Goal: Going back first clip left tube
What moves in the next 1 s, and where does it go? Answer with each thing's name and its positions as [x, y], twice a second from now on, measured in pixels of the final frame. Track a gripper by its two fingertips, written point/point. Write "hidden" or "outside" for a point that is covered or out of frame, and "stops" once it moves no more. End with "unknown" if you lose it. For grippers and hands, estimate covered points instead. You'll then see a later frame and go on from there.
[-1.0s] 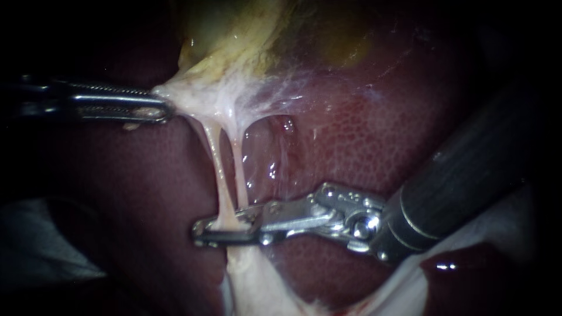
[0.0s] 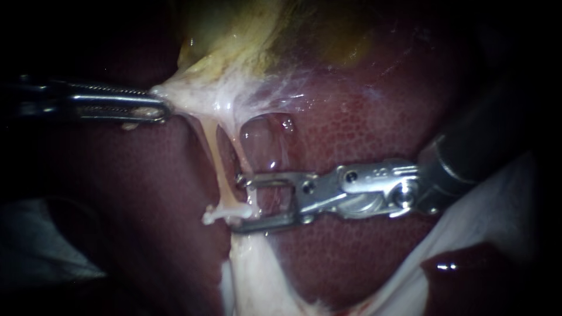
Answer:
left gripper: [170, 99]/[169, 111] [170, 99]/[169, 111] [184, 103]/[182, 115]
right gripper: [238, 180]/[234, 227] [310, 157]/[309, 210] [342, 149]/[342, 205]

